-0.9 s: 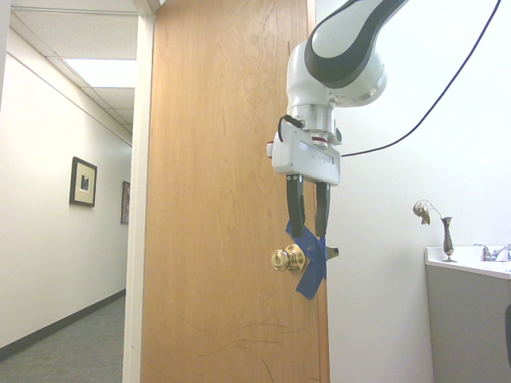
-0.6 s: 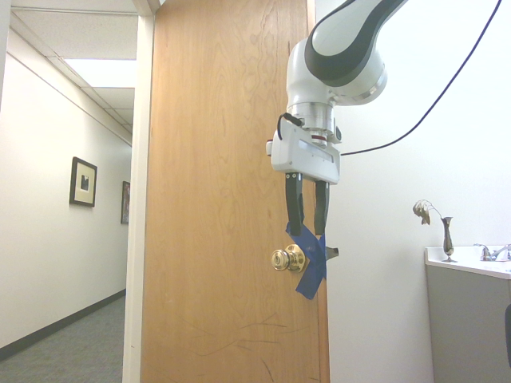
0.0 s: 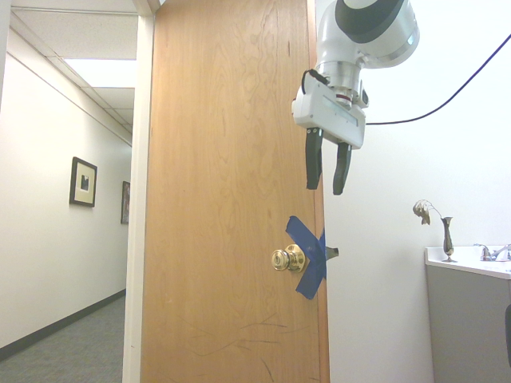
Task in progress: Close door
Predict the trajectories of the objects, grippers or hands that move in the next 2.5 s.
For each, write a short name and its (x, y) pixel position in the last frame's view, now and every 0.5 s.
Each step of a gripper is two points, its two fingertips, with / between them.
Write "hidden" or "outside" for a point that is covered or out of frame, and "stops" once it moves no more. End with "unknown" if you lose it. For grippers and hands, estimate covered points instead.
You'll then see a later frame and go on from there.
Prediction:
wooden door: (235, 194) (235, 194) (235, 194) (231, 194) (178, 193) (81, 191)
robot gripper: (312, 188)/(337, 194) (335, 177)/(363, 185) (345, 181)/(375, 188) (321, 204)/(353, 211) (246, 225)/(283, 231) (145, 231)/(188, 238)

